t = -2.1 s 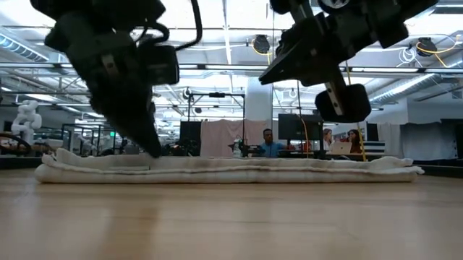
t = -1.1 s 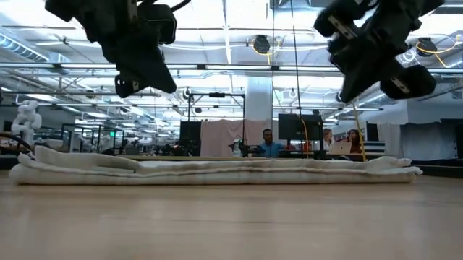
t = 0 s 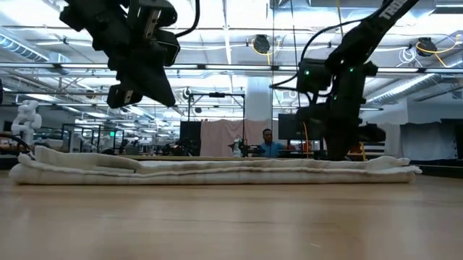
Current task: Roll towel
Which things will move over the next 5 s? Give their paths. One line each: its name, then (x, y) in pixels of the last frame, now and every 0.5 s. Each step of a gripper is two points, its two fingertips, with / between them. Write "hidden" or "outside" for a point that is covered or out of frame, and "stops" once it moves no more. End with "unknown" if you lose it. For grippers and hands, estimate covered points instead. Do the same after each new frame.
white checked towel: (215, 171) (187, 171) (187, 171) (187, 171) (187, 171) (187, 171) (185, 171) (165, 170) (153, 170) (152, 170) (148, 168)
robot's left gripper: (173, 104)/(173, 103) (150, 137)/(150, 137) (101, 150)/(101, 149) (65, 150)/(69, 144) (75, 157)/(75, 149) (63, 171)/(62, 163) (60, 168)/(60, 167) (47, 137)/(47, 137) (45, 127)/(45, 127) (55, 122)/(56, 122) (68, 119)/(69, 118)
robot's right gripper: (332, 166)/(332, 166) (306, 162)/(306, 162) (310, 118)/(310, 118) (301, 109)/(301, 109) (297, 107)/(297, 107) (299, 103)/(300, 103) (300, 103)/(300, 103) (297, 69)/(297, 69) outside/(256, 3) (115, 52)/(117, 58) (127, 101)/(127, 101)

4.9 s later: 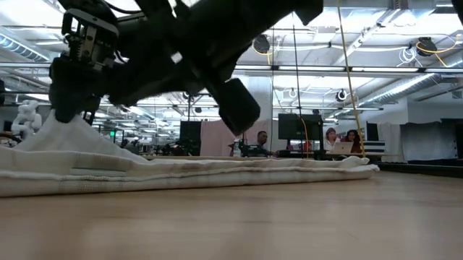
white checked towel: (150, 169) (139, 163) (132, 157) (143, 156) (145, 157) (145, 157) (145, 157) (146, 157) (150, 155) (221, 118) (268, 85)
robot's left gripper: (62, 121)/(63, 120) (71, 118)/(71, 117) (45, 63)/(45, 62) (92, 69)/(93, 67) (103, 61)/(104, 59) (97, 66)/(97, 63) (97, 66)/(97, 64) (98, 67)/(99, 65) (97, 65)/(98, 63) outside outside
robot's right gripper: (120, 91)/(120, 91) (155, 146)/(155, 146) (198, 178)/(198, 178) (245, 152)/(245, 152) (175, 12)/(184, 21) (90, 72)/(122, 126) (76, 107)/(107, 168) (78, 119)/(109, 169) (112, 162)/(116, 166) (204, 82)/(204, 82) outside

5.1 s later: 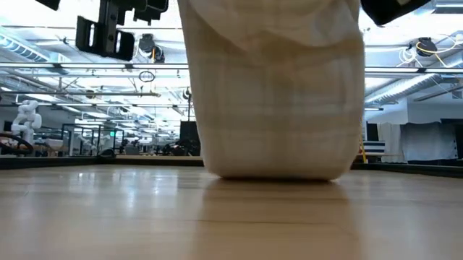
white checked towel: (275, 79) (279, 113) (282, 146) (286, 179) (242, 213) (242, 213) (262, 205) (282, 197) (280, 185) (271, 177) (271, 177)
robot's left gripper: outside (164, 1)/outside (163, 51)/(164, 48) (138, 107)/(141, 100) (25, 34)/outside (227, 89)/(233, 64) (241, 137)/(243, 132) (234, 173)/(236, 172) (209, 167)/(211, 167) (210, 117)/(211, 115) (210, 61)/(208, 46)
robot's right gripper: outside (412, 11)/(412, 12) outside outside (376, 28)/(395, 43) (326, 50)/(343, 56) (323, 64)/(325, 64) (322, 81)/(322, 81) (319, 85)/(320, 85) (312, 79)/(312, 79) (338, 22)/(338, 23)

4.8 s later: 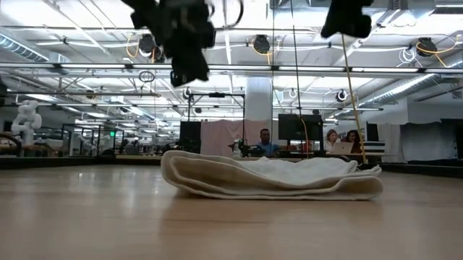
white checked towel: (271, 177) (271, 177) (271, 177) (271, 177) (271, 177) (270, 178) (269, 179) (274, 180) (283, 178) (294, 160) (305, 142)
robot's left gripper: (206, 78)/(206, 70) (210, 48)/(217, 19) (198, 64)/(186, 37) (194, 111)/(165, 105) (208, 145)/(190, 147) (207, 145)/(188, 147) (196, 152)/(185, 152) (195, 140)/(185, 137) (195, 171)/(172, 190) (200, 179)/(188, 189) (201, 121)/(201, 120)
robot's right gripper: (324, 37)/(324, 37) (374, 25)/(374, 26) (404, 65)/(390, 73) (429, 79)/(359, 88) (399, 172)/(340, 164) (383, 192)/(345, 183) (369, 196)/(356, 193) (377, 197)/(376, 197) (370, 192)/(370, 192) (369, 189)/(369, 189) (408, 153)/(407, 154)

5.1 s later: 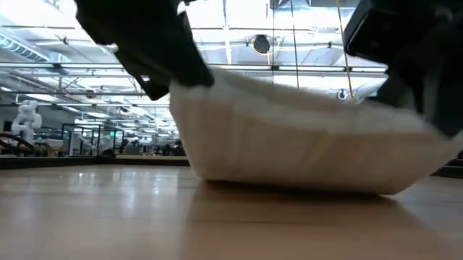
white checked towel: (307, 139) (316, 142) (332, 130) (338, 122) (337, 137) (336, 152) (335, 152) (334, 153) (333, 154) (325, 155) (312, 158)
robot's left gripper: (206, 86)/(206, 85) (207, 141)/(207, 140) (236, 45)/(236, 43) (221, 126)/(221, 125) (223, 150)/(224, 149) (219, 160)/(219, 159) (217, 164)/(217, 163) (215, 166)/(216, 166) (216, 166)/(217, 165) (217, 93)/(220, 59) (201, 103)/(201, 43)
robot's right gripper: (427, 132)/(426, 132) (462, 95)/(461, 96) outside outside (441, 90)/(437, 106) outside/(428, 70) outside/(396, 120) (437, 100)/(384, 123) (408, 113)/(406, 114) (405, 118)/(404, 118) (376, 120)/(375, 120)

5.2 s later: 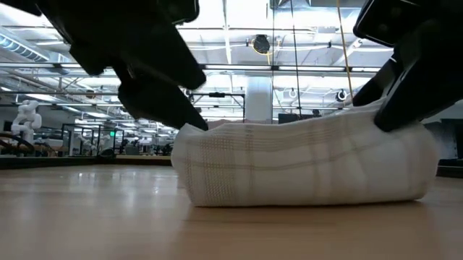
white checked towel: (305, 160) (304, 160) (302, 159) (304, 155) (312, 151) (320, 147) (310, 132) (295, 115) (281, 97) (315, 127) (326, 166)
robot's left gripper: (205, 127)/(198, 77) (211, 164)/(205, 133) (211, 153)/(207, 141) (198, 96)/(197, 93) (209, 88)/(210, 85) (193, 118)/(193, 115) (200, 168)/(201, 165) (217, 44)/(217, 42) (185, 23)/(185, 21) (182, 94)/(182, 92) (190, 157)/(190, 155)
robot's right gripper: (372, 121)/(372, 121) (368, 123)/(368, 123) (367, 123)/(367, 123) (403, 116)/(403, 116) outside (454, 94)/(454, 94) (402, 154)/(402, 154) (373, 56)/(373, 57) (354, 31)/(354, 31) (444, 62)/(444, 62) outside

